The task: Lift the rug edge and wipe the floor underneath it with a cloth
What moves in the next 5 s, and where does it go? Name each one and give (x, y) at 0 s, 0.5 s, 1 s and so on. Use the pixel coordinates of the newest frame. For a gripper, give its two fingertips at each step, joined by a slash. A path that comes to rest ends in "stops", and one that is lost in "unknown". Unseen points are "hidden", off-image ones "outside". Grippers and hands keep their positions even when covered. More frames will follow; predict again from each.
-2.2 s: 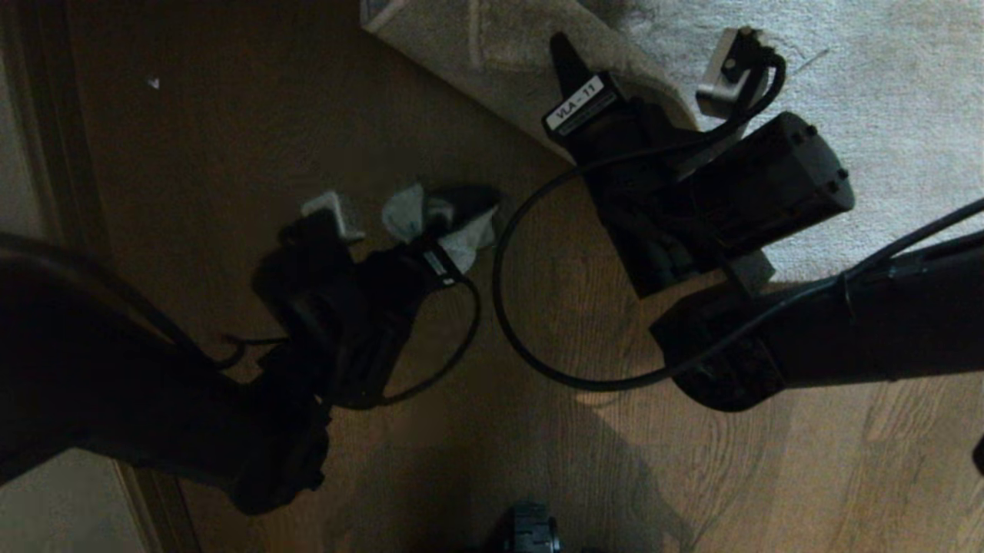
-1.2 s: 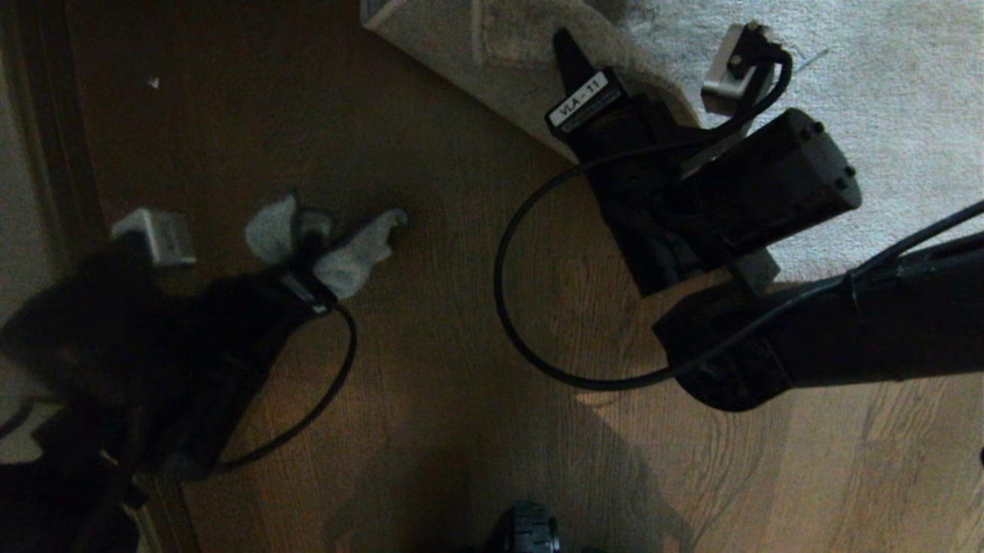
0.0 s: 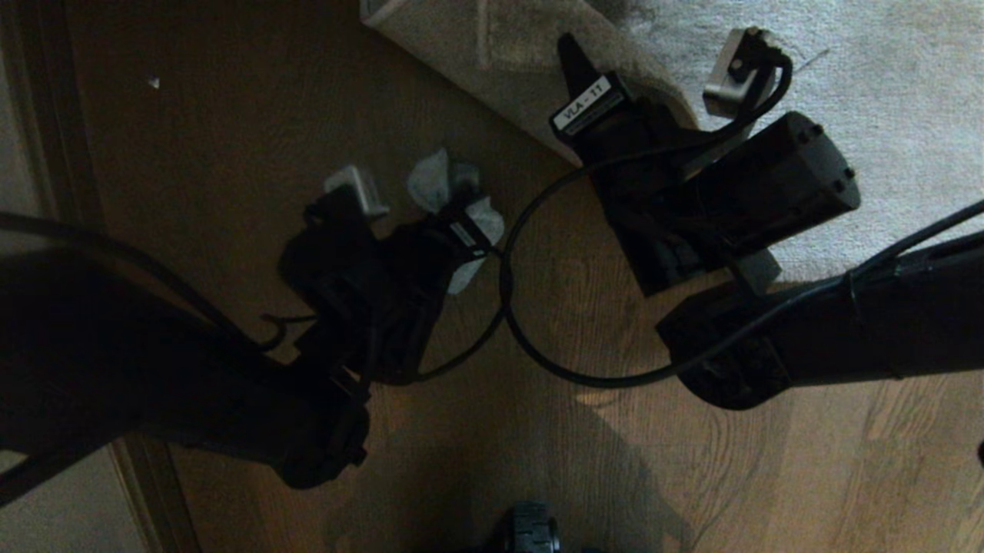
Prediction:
light grey cloth: (457, 215) (421, 201) (363, 178) (305, 165) (265, 196) (233, 249) (187, 305) (124, 324) (123, 356) (123, 435) (155, 509)
robot's left gripper: (455, 198)/(459, 195) (401, 174)/(405, 171) (332, 157)/(336, 154) (271, 145)/(275, 141) (224, 179)/(229, 175) (208, 252)/(214, 249) (157, 303)/(165, 300) (77, 323)/(86, 320) (81, 351)/(91, 350) (80, 433)/(90, 431) (78, 544)/(88, 544)

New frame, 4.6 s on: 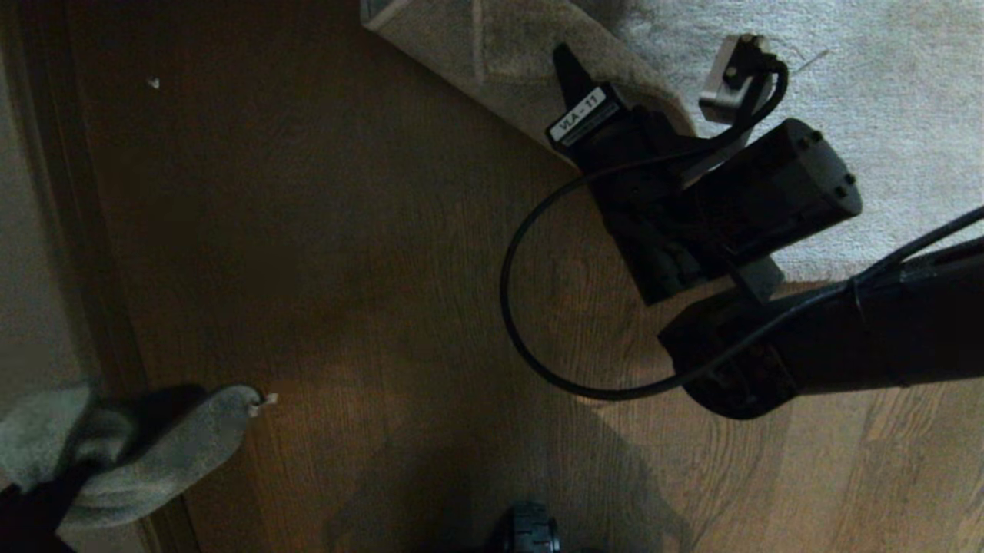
light grey cloth: (123, 452) (163, 523) (187, 549) (185, 547) (169, 545) (150, 541) (138, 531) stops
robot's left gripper: (78, 451)/(88, 449) outside outside outside outside outside outside stops
robot's right gripper: (547, 63)/(556, 70) (549, 59)/(558, 67) (549, 64)/(557, 71) (544, 70)/(553, 77) (537, 79)/(545, 86) (535, 82)/(544, 89) (535, 85)/(543, 91) (535, 85)/(543, 91) (542, 70)/(550, 78) (533, 82)/(542, 89) (516, 87)/(525, 93)

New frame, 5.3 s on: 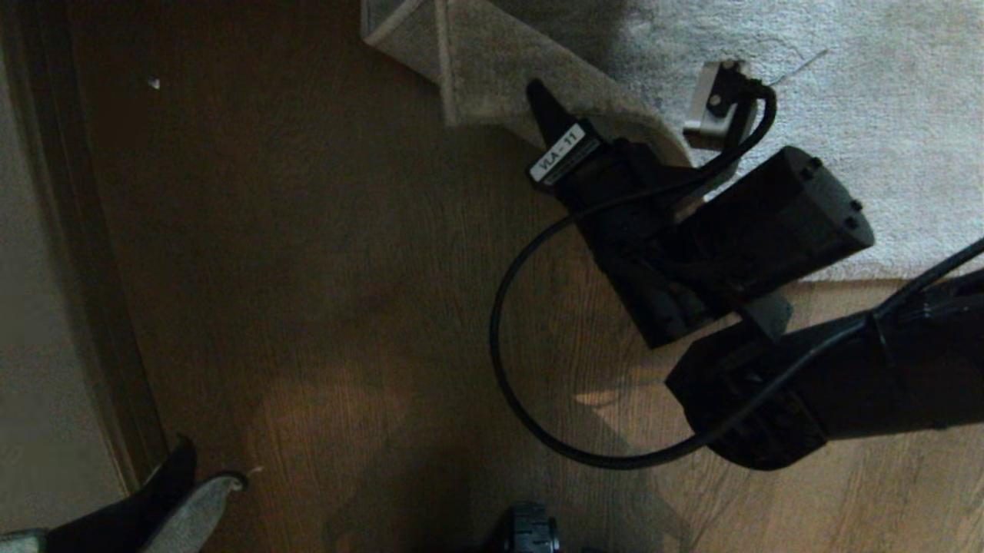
grey plush rug: (721, 121) (718, 123) (703, 129) (687, 136) (680, 141) stops
robot's right gripper: (515, 91)/(524, 97) (503, 74)/(538, 100) (453, 99)/(512, 133) (323, 156)/(424, 188) (316, 249)/(419, 260) (379, 285)/(436, 289) (467, 273)/(468, 274) (492, 268)/(493, 268) (519, 272)/(521, 273) (543, 264)/(544, 265) (549, 261)/(550, 262)

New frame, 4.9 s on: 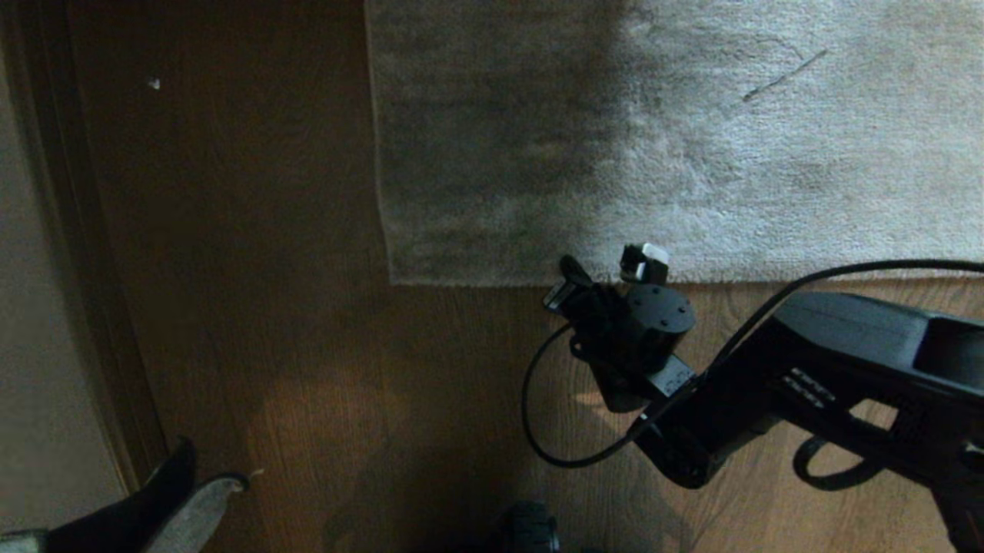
robot's right gripper: (548, 260)/(549, 261) (553, 267)/(555, 267) (554, 267)/(555, 267) (546, 253)/(547, 253) (535, 243)/(536, 244) (499, 245)/(501, 246) (473, 256)/(475, 256) (487, 261)/(488, 261) (595, 256)/(596, 256) (843, 296)/(845, 296) outside

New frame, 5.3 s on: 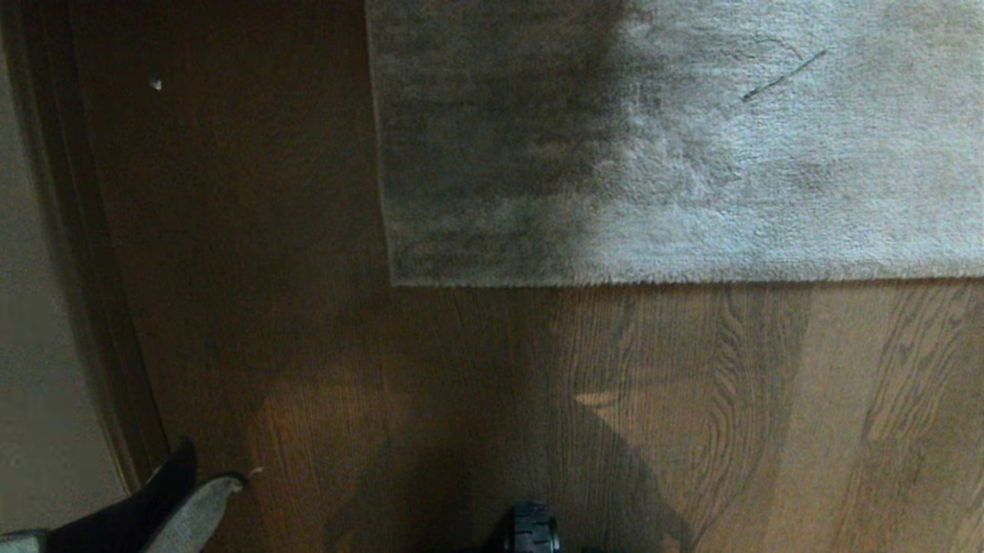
light grey cloth: (138, 531) (138, 531) (138, 531) (138, 531) (138, 531) (138, 531) (138, 531) (138, 531) (138, 531) (136, 527) (143, 494)

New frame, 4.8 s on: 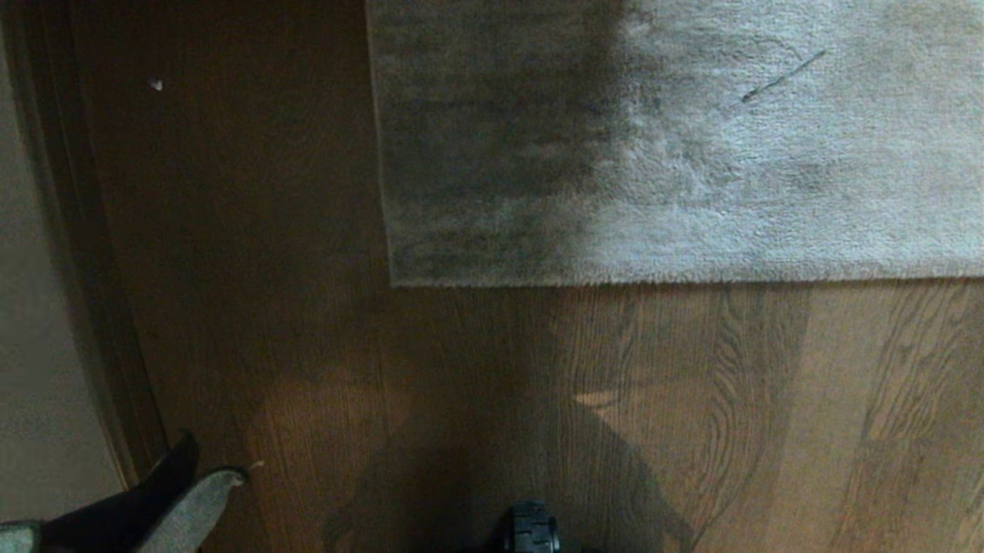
light grey cloth: (135, 525) (156, 446) (216, 356) (242, 303) (237, 276) (218, 265) (209, 259) (218, 256) (228, 255) stops
robot's left gripper: outside (91, 461)/(100, 461) (202, 339)/(209, 338) (218, 294)/(224, 293) (197, 258)/(203, 257) (171, 250)/(178, 249) (142, 257)/(198, 247) (123, 282)/(201, 268) (93, 315)/(187, 297) (74, 341)/(147, 327) (74, 321)/(77, 320)

